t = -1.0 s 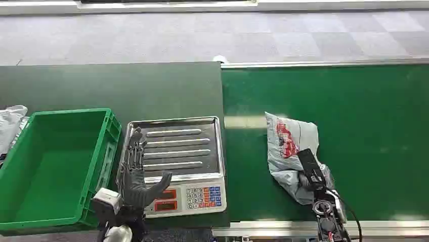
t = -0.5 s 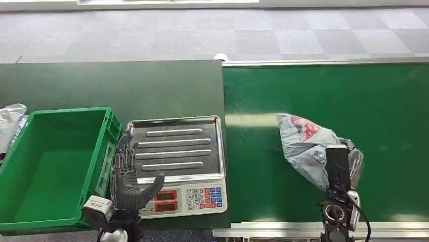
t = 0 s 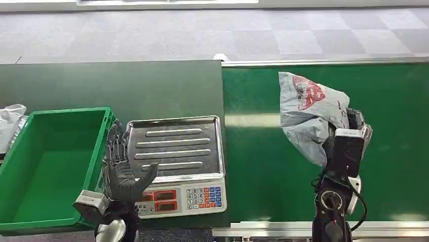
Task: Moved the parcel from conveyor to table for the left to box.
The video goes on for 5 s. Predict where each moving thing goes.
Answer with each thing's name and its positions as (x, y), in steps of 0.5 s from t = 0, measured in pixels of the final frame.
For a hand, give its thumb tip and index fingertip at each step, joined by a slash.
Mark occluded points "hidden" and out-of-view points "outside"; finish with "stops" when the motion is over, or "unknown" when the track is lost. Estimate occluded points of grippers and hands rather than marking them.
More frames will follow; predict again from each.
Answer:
grey mailer bag with red print: (316, 116) (219, 114) (205, 125) (192, 136) (188, 151) (199, 172) (202, 176) (202, 178) stops
left robot hand: (156, 164)/(117, 120) (147, 151)/(104, 110) (143, 151)/(100, 111) (140, 150)/(96, 112) (148, 154)/(109, 114) (174, 166)/(148, 118) (199, 191)/(208, 176) (210, 205)/(212, 195) (197, 190)/(200, 185) (179, 184)/(184, 178) (187, 185)/(180, 151)
right robot hand: (329, 127)/(346, 112) (236, 111)/(243, 90) (216, 119)/(228, 84) (197, 127)/(213, 78) (194, 130)/(216, 71) (216, 122)/(246, 63) (223, 121)/(255, 62) (225, 122)/(255, 64) (226, 125)/(256, 68) stops

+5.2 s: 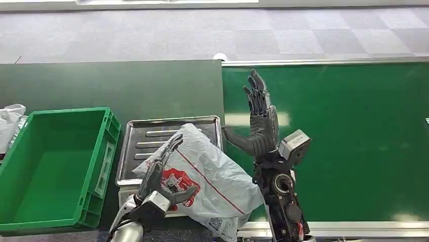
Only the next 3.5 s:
grey mailer bag with red print: (202, 180) (203, 180) (206, 180) (204, 180) (175, 167) (146, 154) (92, 129) (46, 120)
plain white mailer bag: (428, 121) (426, 123) (425, 126) (423, 128) (422, 130) (421, 132) (419, 136) (418, 139)
left robot hand: (196, 188)/(182, 135) (199, 180)/(186, 137) (210, 185)/(207, 147) (205, 174)/(206, 160) (173, 158)/(165, 147) (141, 141)/(124, 134) (76, 117)/(63, 113) (19, 119)/(8, 124)
right robot hand: (223, 128)/(253, 70) (224, 128)/(255, 71) (225, 127)/(257, 68) (225, 129)/(256, 71) (223, 146)/(248, 95) (221, 164)/(239, 118) (230, 178)/(250, 143) (235, 185)/(255, 154)

